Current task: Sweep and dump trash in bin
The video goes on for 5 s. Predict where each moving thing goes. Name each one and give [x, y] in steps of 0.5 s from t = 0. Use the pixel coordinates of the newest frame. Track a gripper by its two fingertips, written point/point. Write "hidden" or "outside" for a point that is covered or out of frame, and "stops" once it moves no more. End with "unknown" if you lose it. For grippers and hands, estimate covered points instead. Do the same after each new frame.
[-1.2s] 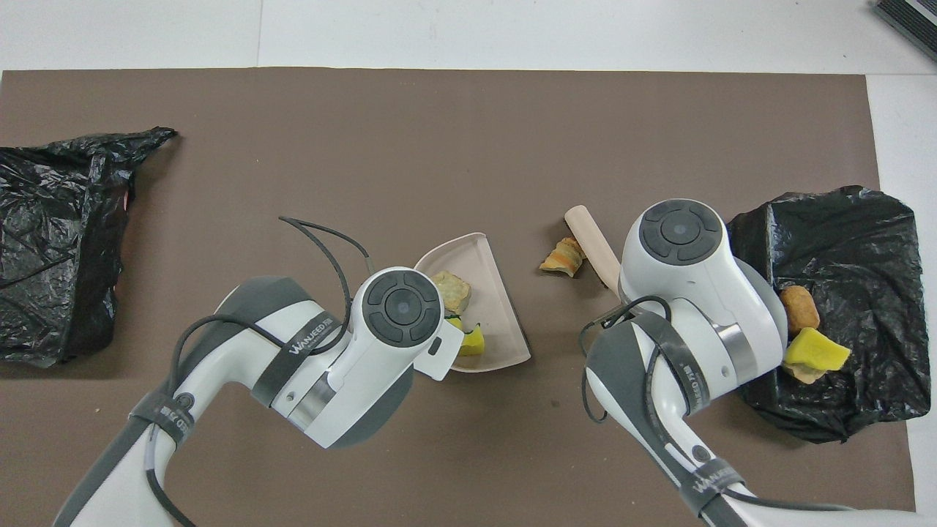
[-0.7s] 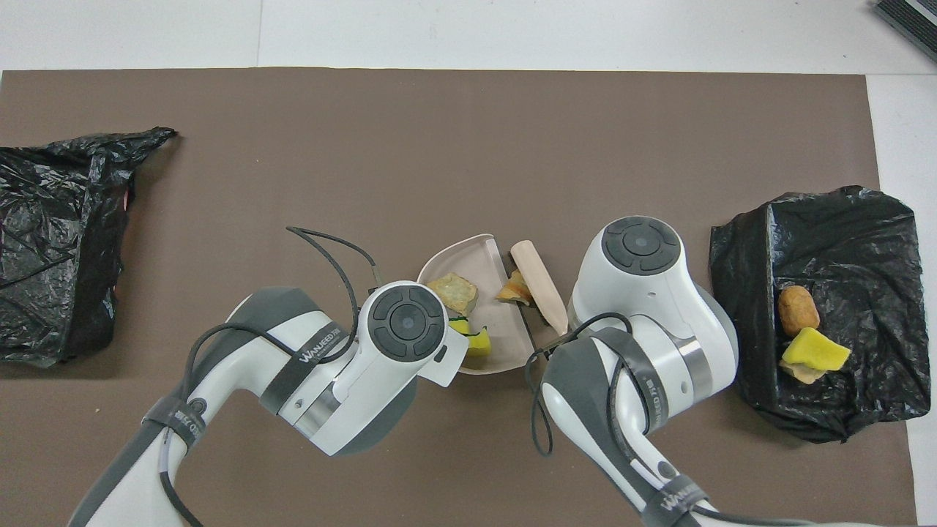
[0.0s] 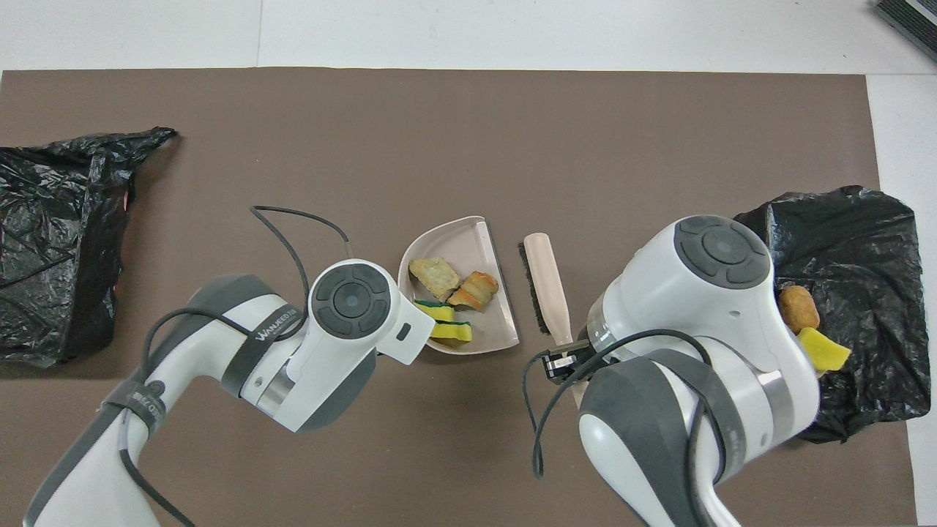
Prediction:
beige dustpan: [442, 291] [416, 275] [267, 211] [125, 212] [20, 238] [2, 229] hidden hidden hidden [61, 228] [161, 227]
beige hand brush: [559, 321] [562, 341] [506, 424] [475, 443] [460, 445] [472, 448] stops
orange-crusted pastry piece: [473, 291] [448, 274] [303, 217] [164, 222] [23, 247] [2, 248] [45, 242] [54, 244] hidden hidden hidden
pale bread chunk: [433, 275] [408, 259] [259, 195] [123, 193] hidden hidden [28, 202] [28, 205] hidden hidden hidden
yellow-green sponge piece: [432, 310] [406, 294] [248, 234] [103, 234] hidden hidden [3, 230] [3, 241] hidden hidden hidden
yellow-green sponge piece: [448, 331] [422, 313] [267, 258] [121, 261] hidden hidden [16, 262] [12, 261] hidden hidden hidden
robot's left gripper: [368, 317]/[364, 299] [296, 274]/[292, 255] [165, 231]/[163, 210] [3, 231]/[3, 208] outside outside outside outside outside outside [98, 254]/[92, 233]
robot's right gripper: [582, 375]/[565, 379] [556, 455]/[537, 458] [517, 503]/[499, 505] [489, 509]/[471, 511] [471, 506]/[454, 507] [479, 500]/[438, 503] [504, 402]/[443, 393] [584, 335]/[522, 320] [663, 295]/[599, 273] [742, 282]/[670, 265] [889, 280]/[810, 268]

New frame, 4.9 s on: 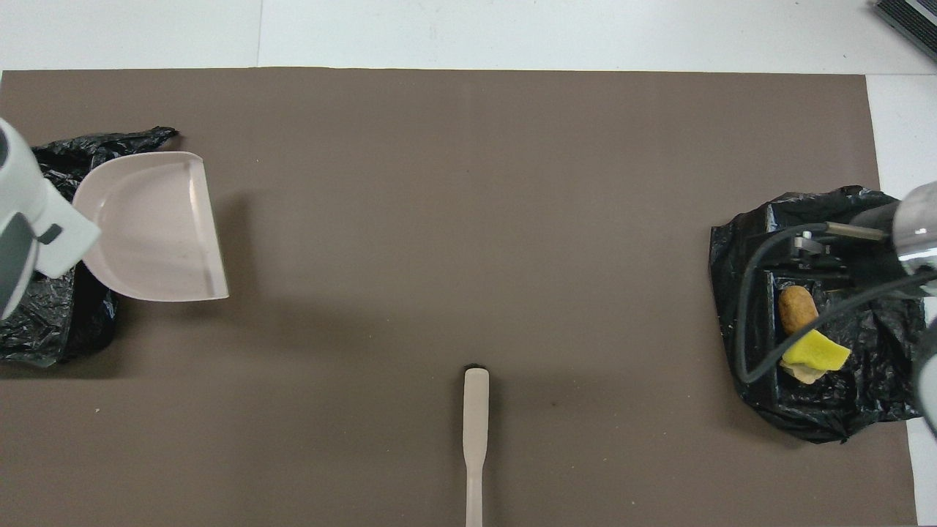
beige dustpan: [138, 228] [299, 221] [379, 216] [441, 226] [461, 231] stops
robot's left gripper: [64, 250]/[59, 228] [235, 272]/[222, 257] [362, 290]/[344, 284] [438, 294]/[419, 291] [467, 288]/[449, 286] [456, 260]/[399, 261] [349, 203]/[289, 207] [229, 187]/[163, 184] [135, 214]/[62, 209] [122, 246]/[44, 239] [135, 254]/[59, 245]
robot's right gripper: [859, 279]/[781, 266] [933, 278]/[850, 275] [923, 278]/[839, 275] [930, 278]/[844, 276] [922, 275]/[837, 273] stops

